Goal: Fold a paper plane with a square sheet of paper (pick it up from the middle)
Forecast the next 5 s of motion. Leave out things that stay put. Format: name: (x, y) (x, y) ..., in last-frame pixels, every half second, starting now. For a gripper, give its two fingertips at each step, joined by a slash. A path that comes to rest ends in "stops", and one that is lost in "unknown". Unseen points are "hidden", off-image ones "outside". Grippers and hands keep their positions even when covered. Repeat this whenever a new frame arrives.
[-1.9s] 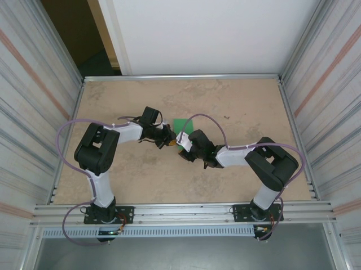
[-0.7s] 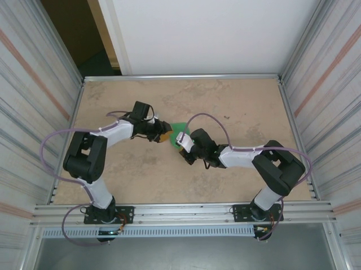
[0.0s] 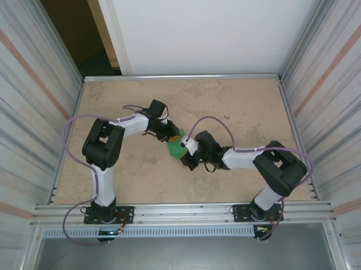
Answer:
robot's left gripper: (178, 139)/(180, 137) (177, 142)/(179, 141) (178, 142)/(179, 141) (178, 142)/(179, 141) (178, 142)/(180, 141) (178, 142)/(180, 141) (172, 136)/(175, 134) (179, 147)/(180, 147) (182, 149)/(182, 149) (179, 152)/(180, 151) (178, 153)/(179, 153)
robot's right gripper: (180, 159)/(180, 158) (183, 156)/(183, 155) (187, 152)/(187, 152) stops

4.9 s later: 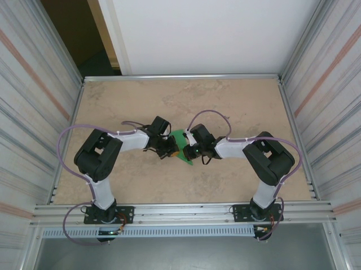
robot's right gripper: (185, 152)/(185, 152) (184, 150)/(191, 148) (189, 145)/(194, 145) (182, 152)/(183, 152) (181, 156)/(182, 156) (180, 158)/(182, 158) (180, 158)/(182, 158) (181, 159)/(182, 159) (183, 162)/(185, 162) (194, 168)/(196, 168) (183, 156)/(184, 156)

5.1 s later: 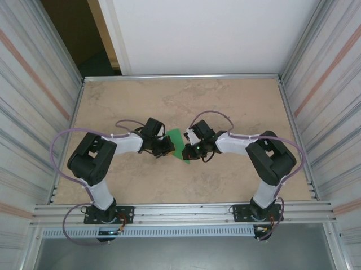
robot's left gripper: (174, 151)/(175, 151) (177, 148)/(179, 147) (179, 154)/(180, 154) (173, 153)/(174, 153) (164, 153)/(164, 153) (153, 153)/(154, 152) (158, 148)/(160, 147) (166, 152)/(169, 149) (166, 155)/(170, 151) (167, 154)/(171, 150) (164, 152)/(168, 148)
robot's right gripper: (183, 157)/(183, 157) (183, 159)/(184, 159) (183, 159)/(183, 159) (183, 157)/(183, 157) (183, 157)/(183, 157) (183, 157)/(184, 157) (186, 142)/(190, 143) (184, 149)/(187, 149) stops

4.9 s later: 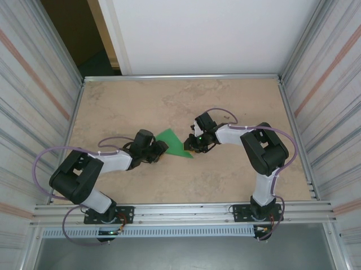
robot's left gripper: (164, 153)/(168, 148) (164, 152)/(167, 148) (162, 153)/(165, 149) (161, 152)/(164, 148) (163, 152)/(165, 149) (167, 149)/(169, 146) (169, 147)/(170, 146) stops

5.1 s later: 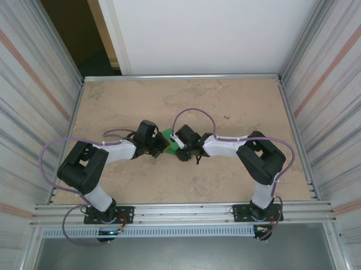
robot's left gripper: (169, 146)/(170, 145) (161, 142)/(164, 138) (153, 141)/(156, 136) (164, 148)/(168, 143) (172, 145)/(176, 141) (172, 148)/(176, 144) (172, 149)/(177, 145) (173, 149)/(179, 144) stops

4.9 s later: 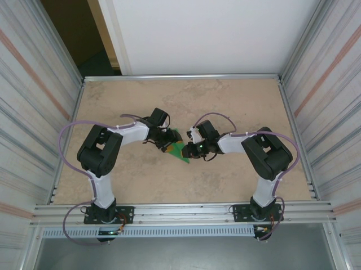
robot's left gripper: (173, 150)/(180, 145) (173, 148)/(181, 143) (176, 133)/(179, 131) (181, 142)/(182, 141) (179, 142)/(179, 142) (178, 144)/(178, 144) (176, 145)/(177, 144) (175, 144)/(175, 144) (178, 144)/(178, 144) stops
robot's right gripper: (181, 155)/(183, 155) (181, 156)/(183, 156) (182, 156)/(183, 156) (182, 156)/(183, 156) (182, 156)/(183, 156) (182, 156)/(183, 156) (182, 156)/(183, 156) (184, 144)/(188, 145) (187, 145)/(190, 146) (180, 152)/(181, 152) (181, 154)/(182, 154)

